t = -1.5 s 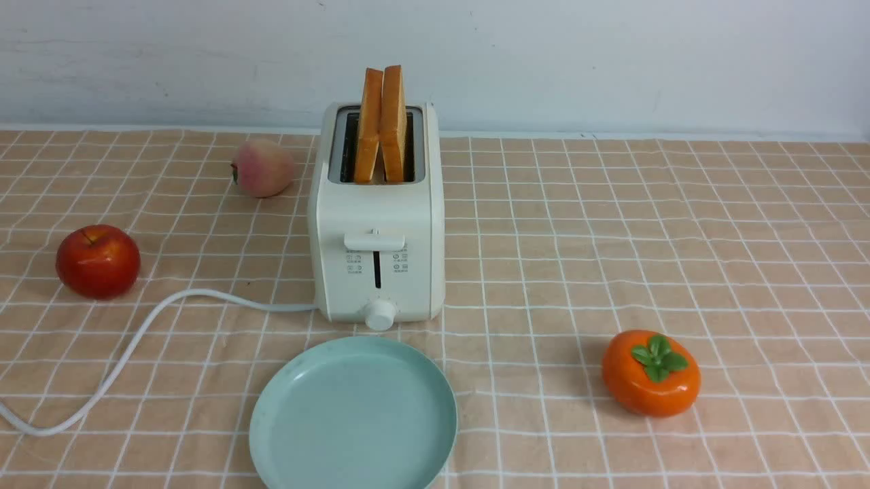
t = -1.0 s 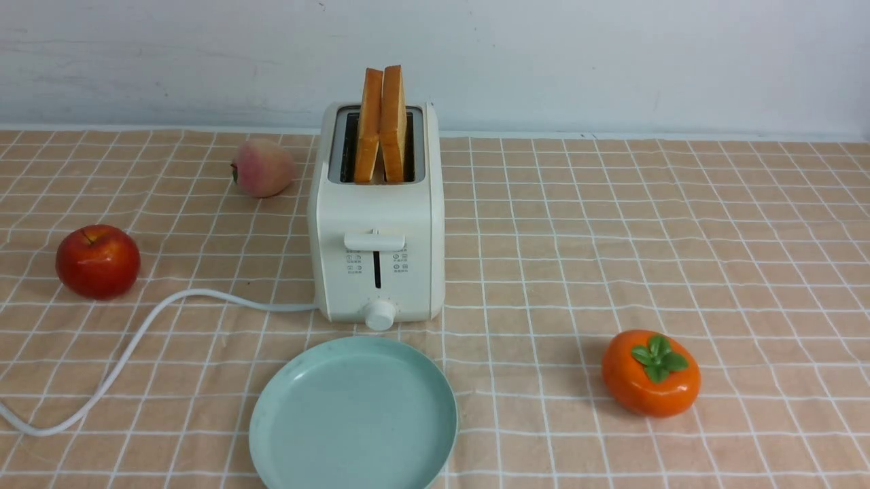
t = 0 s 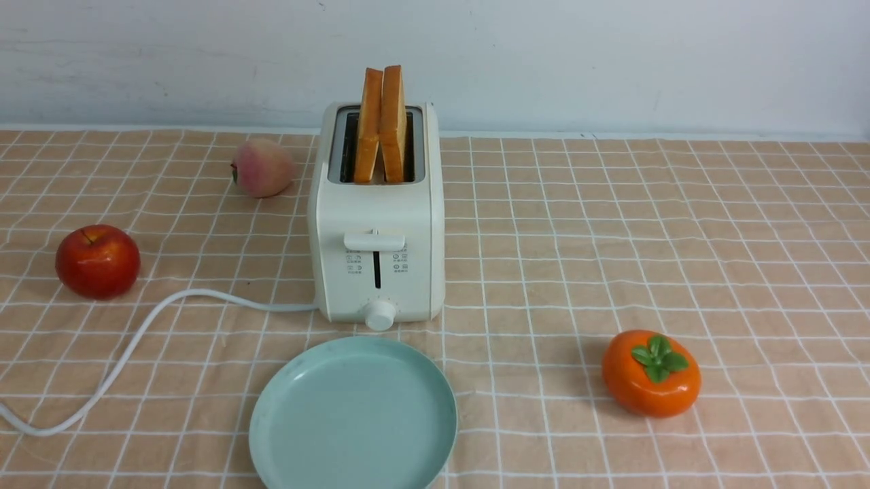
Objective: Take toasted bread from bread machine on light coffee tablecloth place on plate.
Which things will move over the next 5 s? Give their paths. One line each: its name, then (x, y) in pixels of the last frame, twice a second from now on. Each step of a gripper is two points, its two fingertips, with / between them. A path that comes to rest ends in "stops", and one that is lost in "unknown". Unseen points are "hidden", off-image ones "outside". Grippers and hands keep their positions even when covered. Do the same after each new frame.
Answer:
toasted bread slice: (368, 128) (368, 128) (368, 128) (368, 128) (371, 126) (351, 106) (321, 116) (302, 389) (355, 387) (361, 399) (349, 409)
robot's left gripper: outside outside (183, 337)/(183, 337) (322, 164)/(337, 164) (328, 164)/(386, 162) (353, 150)/(356, 150) (257, 48)/(261, 47) (263, 419)/(265, 418) (324, 409)/(327, 408) (285, 419)/(317, 410) (291, 413)/(291, 413)
robot's right gripper: outside outside outside (741, 428)/(742, 429) (738, 322)/(739, 323) (740, 312)/(741, 312) (740, 310)/(741, 311) (740, 310)/(741, 311) (735, 316)/(737, 317) (734, 314)/(736, 315) (867, 247)/(869, 247)

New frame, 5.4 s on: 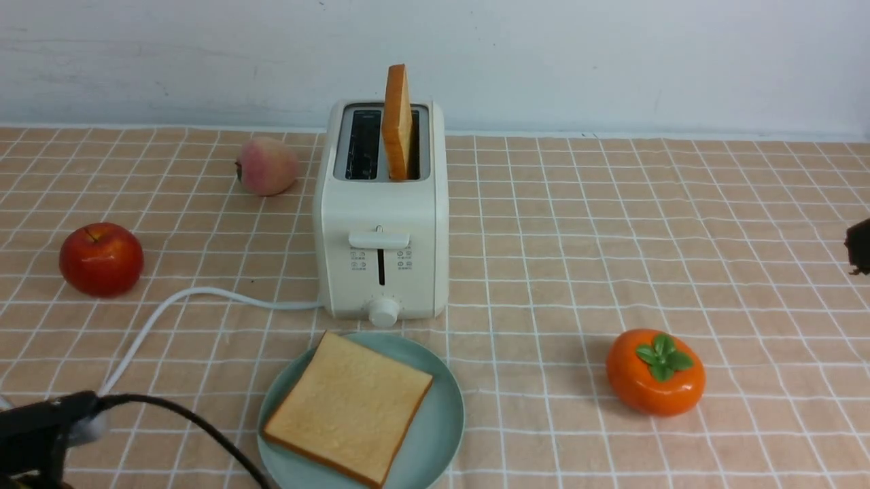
toasted bread slice: (397, 125) (397, 125) (398, 125) (421, 47) (553, 0) (596, 140) (347, 342) (371, 382) (391, 398) stops
robot's right gripper: (853, 242)/(855, 243) (601, 188)/(603, 188) (395, 98)/(445, 101) (403, 126)/(423, 124) outside (595, 228)/(608, 225) (375, 318)/(384, 320) (379, 356)/(414, 364) (599, 241)/(637, 238) outside outside

